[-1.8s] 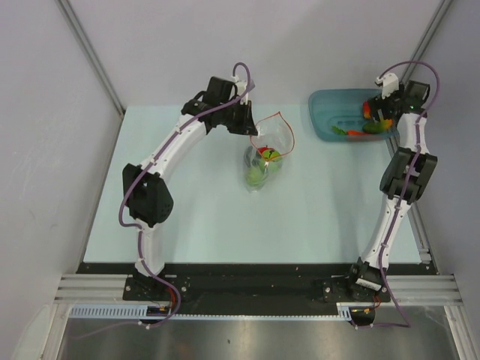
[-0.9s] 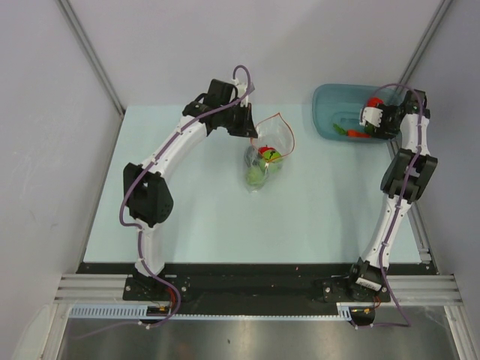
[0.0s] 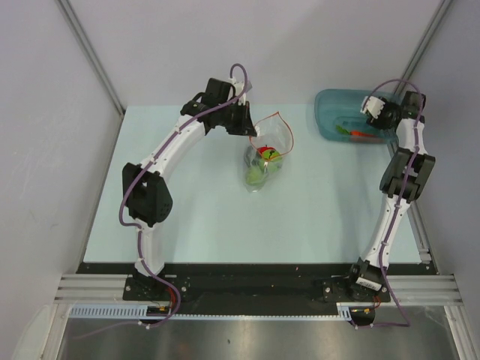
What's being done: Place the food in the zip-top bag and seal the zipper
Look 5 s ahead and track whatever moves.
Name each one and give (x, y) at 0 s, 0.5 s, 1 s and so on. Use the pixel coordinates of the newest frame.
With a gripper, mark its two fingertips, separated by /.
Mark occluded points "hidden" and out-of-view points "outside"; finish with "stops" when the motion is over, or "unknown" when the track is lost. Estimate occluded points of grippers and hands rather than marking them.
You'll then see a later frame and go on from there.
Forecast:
green and orange mango: hidden (368, 72) (307, 109) (270, 146) (265, 164) (264, 163) (264, 163) stops
red and orange pear: hidden (377, 110) (377, 110) (377, 110) (377, 110) (377, 109) (376, 109) (374, 108) (366, 99) (343, 79) (289, 101)
right gripper: (368, 116)/(374, 128) (364, 75)/(371, 90) (305, 106)/(314, 115) (282, 117)/(290, 123) (331, 89)/(341, 98) (358, 93)/(368, 105) (369, 104)/(376, 117) (370, 104)/(372, 115) (364, 95)/(365, 106) (342, 77)/(348, 89) (287, 100)/(300, 111)

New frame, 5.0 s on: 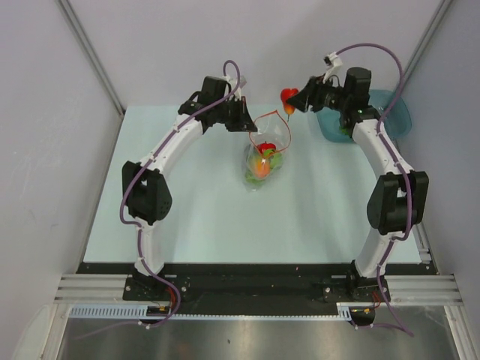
red and orange pear: (289, 100) (268, 136) (264, 144) stops
orange carrot with green leaves: (361, 133) (361, 133) (361, 133) (360, 131) (362, 131) (363, 132) (364, 137) (365, 131) (355, 87) (313, 86) (273, 132)
right gripper: (287, 100)/(300, 110) (279, 116)/(293, 123) (344, 116)/(352, 134) (361, 121)/(371, 139) (360, 118)/(371, 133) (355, 123)/(363, 134) (352, 132)/(358, 140) (351, 126)/(357, 134) (344, 81)/(353, 93) (306, 76)/(317, 89) (267, 116)/(278, 125)

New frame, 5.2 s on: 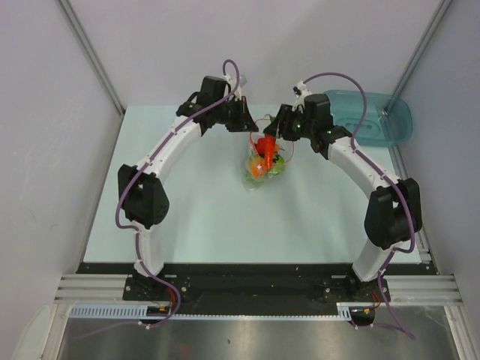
clear zip-top bag with orange zipper: (268, 151) (268, 151) (269, 151) (270, 152) (276, 165) (273, 174) (271, 171) (266, 178) (264, 175) stops
green and orange mango: (257, 166) (257, 166) (257, 168) (260, 172) (278, 191) (275, 196) (281, 189) stops
red and orange pear: (265, 146) (267, 145) (268, 145) (268, 145) (271, 158) (265, 165) (258, 167) (247, 186) (246, 185) (245, 184) (244, 181)
orange carrot with green leaves: (270, 146) (276, 153) (277, 155) (272, 156) (270, 174) (266, 183) (267, 182) (266, 192) (266, 190) (266, 189) (267, 185)
small striped green watermelon: (275, 164) (274, 164) (274, 165) (276, 164) (285, 172) (278, 176) (275, 172) (269, 175) (266, 175) (266, 175) (265, 171)
red bell pepper: (266, 150) (266, 150) (267, 151) (270, 150) (272, 163) (265, 171) (258, 172) (245, 189) stops
light green cabbage: (254, 176) (254, 176) (254, 176) (261, 180) (283, 198) (278, 209) hidden hidden hidden hidden hidden
left gripper: (258, 130)/(257, 132) (258, 131)/(257, 133) (259, 133)/(257, 134) (256, 138)/(254, 140) (254, 162)/(253, 163) (261, 172)/(259, 174) (270, 173)/(269, 175) (271, 179)/(270, 182) (263, 176)/(262, 178) (261, 175)/(261, 178) (256, 172)/(255, 175)
right gripper: (265, 130)/(275, 138) (267, 135)/(282, 143) (284, 140)/(295, 147) (292, 135)/(297, 140) (293, 131)/(295, 133) (279, 149)/(281, 151) (266, 148)/(270, 150) (270, 159)/(274, 165) (308, 167)/(306, 185) (299, 166)/(298, 182) (296, 167)/(296, 170)

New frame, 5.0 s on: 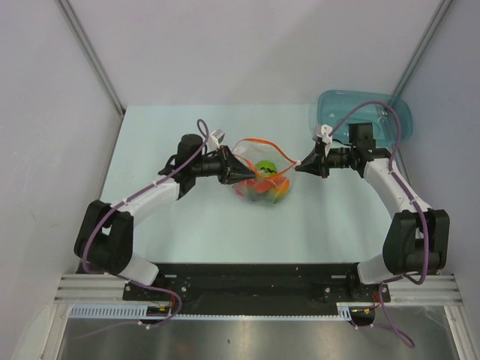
clear zip-top bag with orange zipper: (263, 171) (264, 172) (265, 174) (267, 175) (268, 176) (275, 178) (278, 176) (269, 169) (260, 170) (262, 176) (263, 176)
green and orange mango: (280, 191) (281, 191) (284, 190) (286, 189) (286, 188) (293, 187) (293, 187) (283, 182) (273, 182) (277, 188) (282, 185)
red and orange pear: (244, 181) (248, 178) (252, 178) (253, 177) (253, 177) (258, 177) (258, 175) (248, 171) (237, 169) (240, 174) (245, 174)
orange carrot with green leaves: (267, 184) (267, 186) (269, 186) (270, 186) (271, 186) (277, 184) (283, 181) (274, 176) (264, 176) (267, 182) (270, 179)
small striped green watermelon: (265, 171) (266, 172) (270, 172) (270, 172) (271, 171) (278, 173) (280, 172) (269, 167) (258, 166) (261, 171) (265, 170)
red bell pepper: (243, 187) (244, 186) (247, 184) (249, 184) (248, 186) (254, 187) (256, 186) (247, 183) (237, 181) (238, 183) (243, 185)
dark green avocado: (257, 194) (257, 194) (260, 195) (262, 195) (263, 194) (269, 195) (272, 192) (262, 189) (251, 187) (254, 191) (260, 192)
left gripper: (256, 174)/(255, 176) (259, 144)/(257, 148) (290, 164)/(286, 171) (300, 170)/(299, 175) (298, 167)/(297, 170) (290, 162)/(289, 165) (267, 154)/(265, 157) (244, 146)/(242, 149) (239, 147)/(237, 150) (243, 155)/(242, 158) (233, 153)/(231, 155)
right gripper: (295, 166)/(295, 169) (297, 169)/(296, 172) (297, 169)/(297, 172) (298, 169)/(298, 172) (300, 169)/(300, 172) (308, 166)/(308, 168) (318, 163)/(318, 165) (322, 159)/(322, 165) (298, 148)/(294, 171) (272, 152)/(271, 167) (278, 159)/(278, 162)

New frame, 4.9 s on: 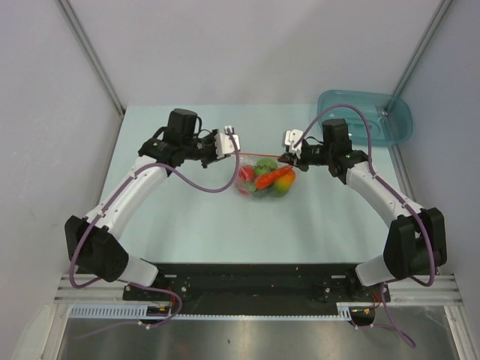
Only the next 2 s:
clear zip-top bag with orange zipper: (263, 175) (259, 184) (253, 205) (253, 193) (254, 192)
green and orange mango: (282, 184) (279, 198) (276, 211) (275, 193) (274, 185)
red and orange pear: (246, 173) (240, 179) (234, 212) (232, 198) (235, 195)
orange carrot with green leaves: (271, 178) (265, 190) (258, 207) (251, 184) (250, 178)
small striped green watermelon: (265, 169) (262, 180) (255, 205) (254, 197) (254, 187)
red bell pepper: (244, 185) (240, 189) (236, 229) (236, 216) (235, 211)
light green cabbage: hidden hidden (273, 223) (276, 215) (275, 210)
dark green avocado: (260, 191) (256, 199) (256, 229) (257, 216) (257, 209)
left gripper: (234, 152)/(233, 155) (221, 157)/(219, 160) (212, 182)/(210, 188) (208, 155)/(216, 174) (191, 127)/(203, 154)
right gripper: (278, 157)/(278, 160) (273, 172)/(272, 175) (263, 181)/(266, 185) (260, 172)/(277, 178) (294, 131)/(312, 146)

